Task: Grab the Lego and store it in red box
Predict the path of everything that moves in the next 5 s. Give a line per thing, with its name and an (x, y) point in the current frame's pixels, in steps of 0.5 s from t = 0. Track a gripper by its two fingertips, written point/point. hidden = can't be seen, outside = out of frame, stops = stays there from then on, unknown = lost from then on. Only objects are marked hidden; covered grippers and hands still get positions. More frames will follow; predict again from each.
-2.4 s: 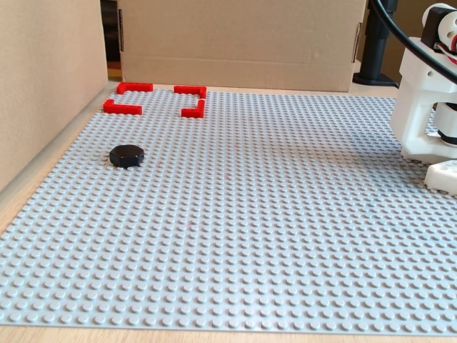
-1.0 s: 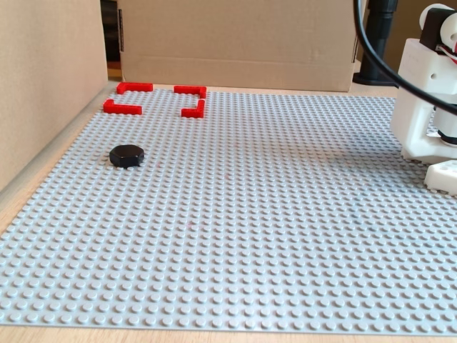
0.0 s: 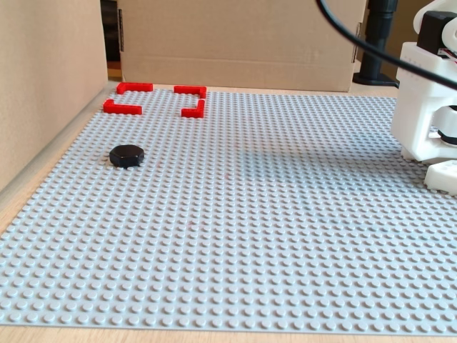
black hexagonal Lego piece: (126, 156) (126, 156) (126, 156) (126, 156) (115, 163) (97, 175) (78, 187) (71, 191) stops
white robot gripper: outside (185, 24)/(189, 21) (175, 96)/(178, 94) (150, 126)/(154, 121) (138, 142)/(142, 137) (134, 149)/(137, 145) (130, 157)/(133, 153) (126, 133)/(130, 130) (115, 119)/(119, 115) (68, 114)/(74, 110) (57, 170)/(63, 164)

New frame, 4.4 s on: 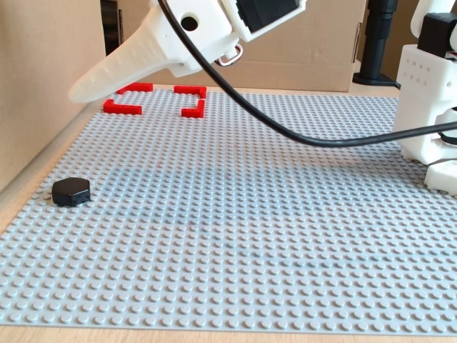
black hexagonal Lego piece: (71, 191) (71, 191) (71, 192) (71, 192) (70, 193) (67, 195) (66, 189) (81, 143) (97, 98) (120, 55) (155, 42)
white robot gripper: (71, 100)/(77, 96) (56, 168)/(62, 162) (61, 178)/(68, 169) (66, 188)/(74, 176) (63, 199)/(75, 181) (62, 209)/(75, 187) (66, 199)/(77, 181) (79, 148)/(94, 137) (93, 98)/(111, 94) (114, 53)/(134, 54) (149, 43)/(165, 42)

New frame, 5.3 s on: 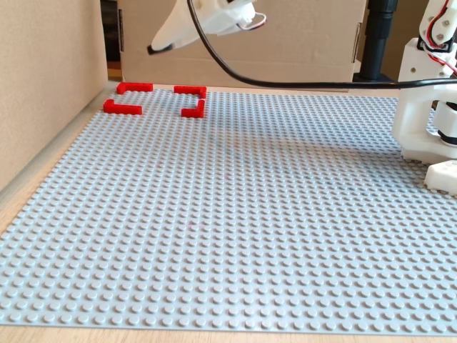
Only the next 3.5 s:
black hexagonal Lego piece: (160, 47) (166, 97) (164, 106) stops

